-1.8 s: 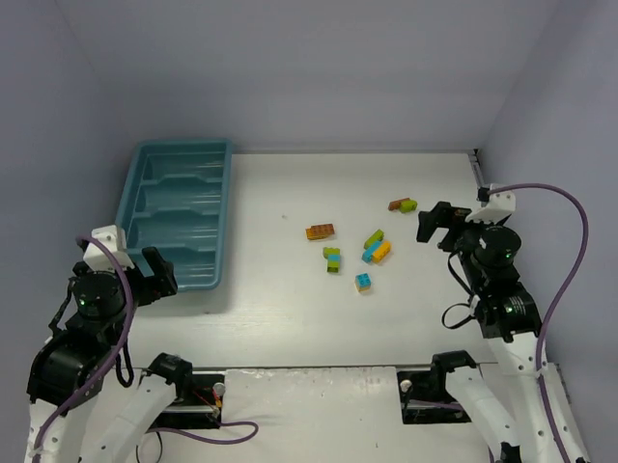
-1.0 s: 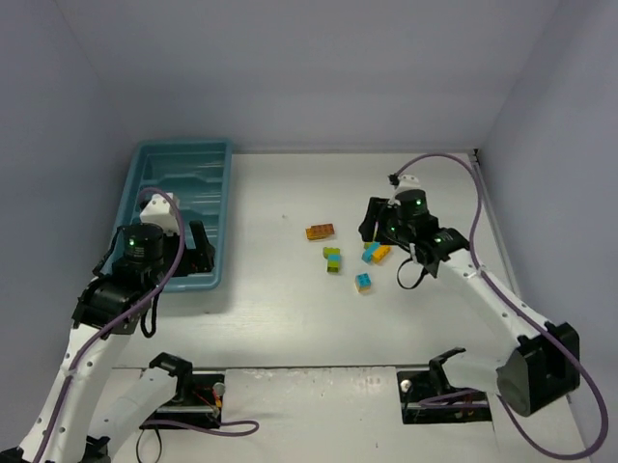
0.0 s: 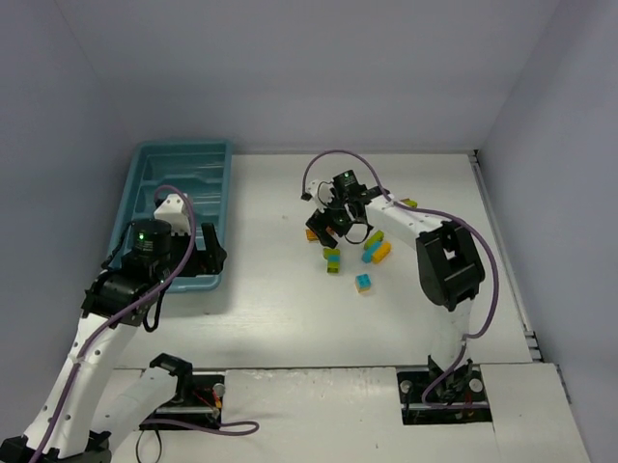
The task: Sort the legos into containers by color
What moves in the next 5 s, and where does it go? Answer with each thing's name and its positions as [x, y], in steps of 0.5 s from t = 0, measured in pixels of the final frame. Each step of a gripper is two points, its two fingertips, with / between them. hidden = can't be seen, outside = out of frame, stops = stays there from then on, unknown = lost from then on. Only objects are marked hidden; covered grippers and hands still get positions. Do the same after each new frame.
yellow curved lego with dark stripes: [318, 233] [314, 235] [310, 237] [293, 209] [291, 203] [291, 203] [291, 201] [292, 208] [292, 215] stops
flat brown lego plate: [323, 230] hidden hidden [301, 212] [301, 207] [302, 209] [303, 208] [302, 213] [301, 219] stops
robot's left gripper: [192, 252]/[225, 252] [193, 253]/[225, 253] [200, 256]/[231, 256] [241, 222]/[264, 232] [270, 189]/[284, 206] [287, 193]/[295, 208] [296, 200]/[298, 204] [295, 205]/[297, 210] [293, 216]/[295, 221] stops
robot's right gripper: [321, 242]/[334, 223] [317, 242]/[326, 222] [312, 241]/[315, 236] [294, 215]/[296, 210] [296, 214]/[296, 208] [297, 217]/[296, 211] [297, 216]/[296, 210] [300, 230]/[299, 213] [306, 239]/[303, 223] [304, 240]/[301, 223] [298, 237]/[296, 227]

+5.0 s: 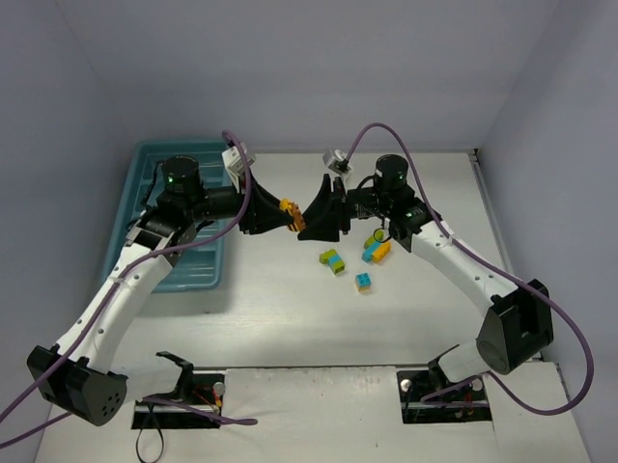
yellow curved lego with dark stripes: [289, 214] [285, 224] [229, 222] [177, 254] [169, 274] [168, 276] hidden hidden [168, 276] stops
flat brown lego plate: [298, 218] [306, 211] [315, 206] [321, 208] [318, 215] [309, 221] [305, 224] [301, 227] [263, 220] [212, 228] [190, 236]
robot's left gripper: [292, 213]/[295, 218] [288, 219]/[291, 225] [242, 209]/[249, 213] [165, 254]/[173, 251] [154, 266]/[175, 255] [208, 224]/[230, 217] [282, 210]/[303, 210] [299, 217]/[301, 217] [277, 211]/[279, 211] [178, 208]/[180, 207] [174, 225]/[187, 218]
robot's right gripper: [298, 237]/[296, 228] [300, 237]/[298, 230] [314, 223]/[314, 217] [318, 226]/[320, 221] [316, 233]/[318, 227] [308, 240]/[310, 234] [300, 243]/[302, 237] [299, 242]/[302, 236] [294, 249]/[308, 228] [314, 235]/[335, 221] [339, 236]/[361, 229]

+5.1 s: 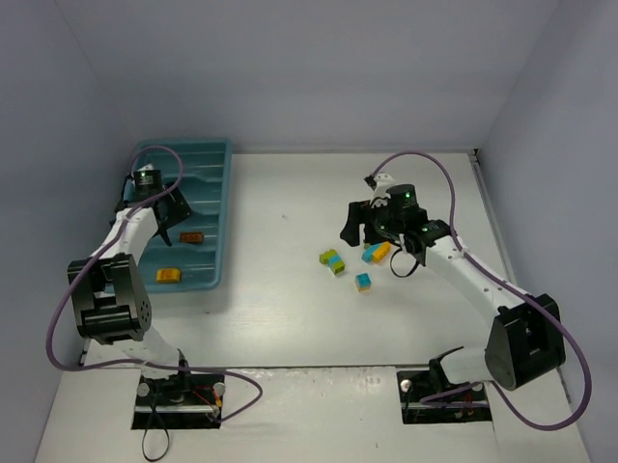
rounded lime green lego: [328, 256] [328, 256] [327, 258] [325, 260] [324, 260] [314, 253] [309, 245] [299, 235] stops
small blue lego brick: [334, 260] [334, 260] hidden hidden hidden [321, 256] [316, 249] [308, 239] stops
robot's left gripper: [171, 225]/[189, 215] [206, 206]/[228, 201] [235, 217]/[258, 218] [250, 225]/[270, 227] [253, 225]/[273, 228] [253, 225]/[273, 228] [263, 228]/[281, 230] [288, 226]/[303, 225] [292, 226]/[307, 224] [298, 231]/[306, 229] [302, 231]/[306, 230]
robot's right gripper: [342, 235]/[361, 231] [325, 269]/[345, 265] [336, 270]/[345, 268] [330, 270]/[344, 266] [334, 263]/[345, 255] [327, 264]/[333, 259] [322, 261]/[328, 256] [310, 245]/[316, 239] [309, 248]/[315, 242] [310, 244]/[316, 238] [308, 246]/[316, 236]

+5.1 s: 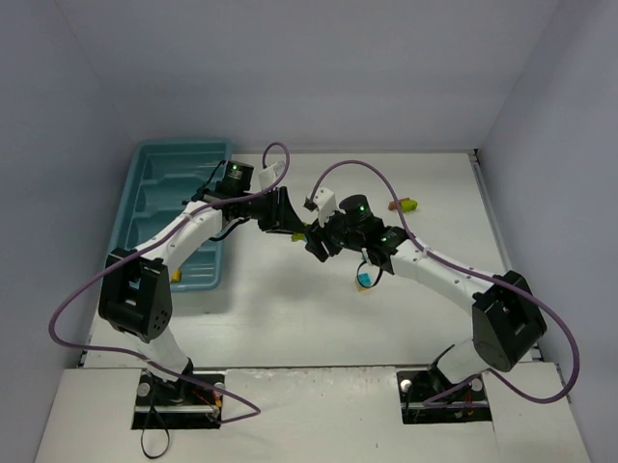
rounded lime green lego: [298, 232] [298, 232] [298, 233] [296, 232] [241, 195] [193, 188] [195, 200] [195, 200] hidden [195, 200] [195, 200]
robot's left gripper: [302, 231]/[306, 230] [303, 232]/[306, 231] [303, 232]/[306, 232] [299, 229]/[302, 228] [239, 193]/[244, 191] [192, 189]/[199, 187] [187, 183]/[205, 177] [296, 201]/[310, 201] [305, 222]/[317, 222] [312, 232]/[322, 232] [317, 231]/[321, 231]
robot's right gripper: [306, 247]/[316, 235] [305, 245]/[312, 236] [302, 242]/[308, 234] [302, 241]/[307, 234] [314, 249]/[319, 242] [314, 248]/[320, 241] [313, 245]/[318, 238] [308, 234]/[314, 227] [309, 234]/[314, 226] [310, 237]/[315, 230] [308, 240]/[317, 227]

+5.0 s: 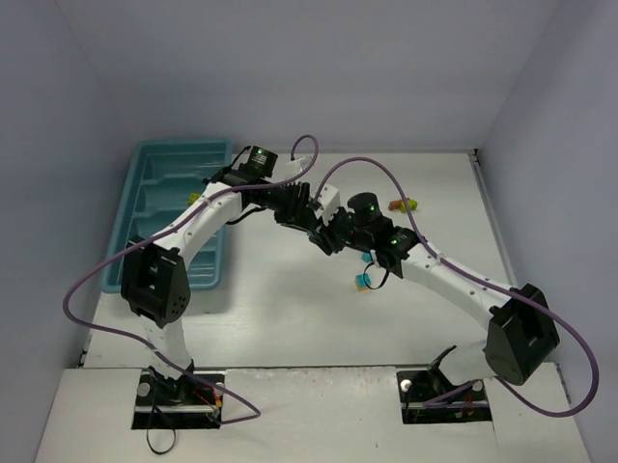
small blue lego brick: [311, 232] [308, 231] [310, 230] [298, 218] [259, 185] hidden [199, 171] hidden [199, 171] stops
robot's left gripper: [317, 231]/[321, 232] [313, 228]/[317, 229] [315, 226]/[318, 227] [300, 216]/[303, 216] [237, 167]/[242, 167] [195, 156]/[200, 155] [197, 157]/[215, 152] [297, 184]/[312, 183] [312, 216]/[326, 217] [323, 222]/[336, 224] [331, 229]/[336, 229]
robot's right gripper: [309, 238]/[316, 229] [309, 240]/[321, 223] [313, 236]/[318, 229] [321, 239]/[326, 233] [326, 242]/[331, 236] [323, 240]/[329, 234] [324, 240]/[329, 234] [321, 227]/[326, 221] [321, 228]/[326, 221] [321, 233]/[326, 226] [322, 234]/[327, 227]

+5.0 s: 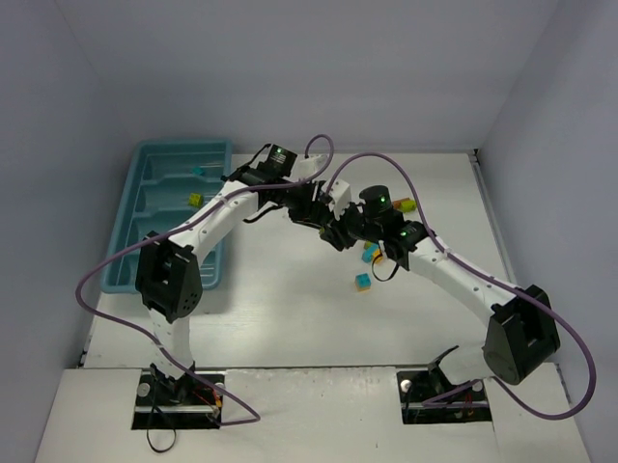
small lime green lego brick: [323, 231] [319, 230] [241, 205] [207, 194] [211, 202] [213, 200] hidden hidden hidden hidden [213, 197]
long lime green lego: [374, 238] [374, 238] [374, 238] [374, 238] hidden hidden [374, 238] [374, 238] hidden [349, 211] [336, 214]
long blue lego brick: [372, 251] [372, 251] [372, 251] [372, 251] [372, 251] [372, 251] [372, 251] [372, 251] [371, 249] [353, 226] [343, 228]
robot's left gripper: [329, 228]/[336, 229] [329, 228]/[334, 228] [228, 197]/[234, 196] [205, 190]/[214, 188] [204, 189]/[219, 186] [247, 191]/[266, 191] [265, 217]/[283, 219] [269, 222]/[287, 223] [277, 221]/[295, 222] [308, 208]/[324, 205] [325, 215]/[341, 211]
robot's right gripper: [322, 234]/[327, 227] [318, 237]/[334, 218] [331, 225]/[351, 210] [334, 231]/[355, 218] [346, 239]/[365, 232] [359, 249]/[377, 246] [361, 245]/[388, 249] [363, 250]/[387, 257] [366, 250]/[379, 252] [349, 227]/[361, 224] [338, 230]/[349, 226]

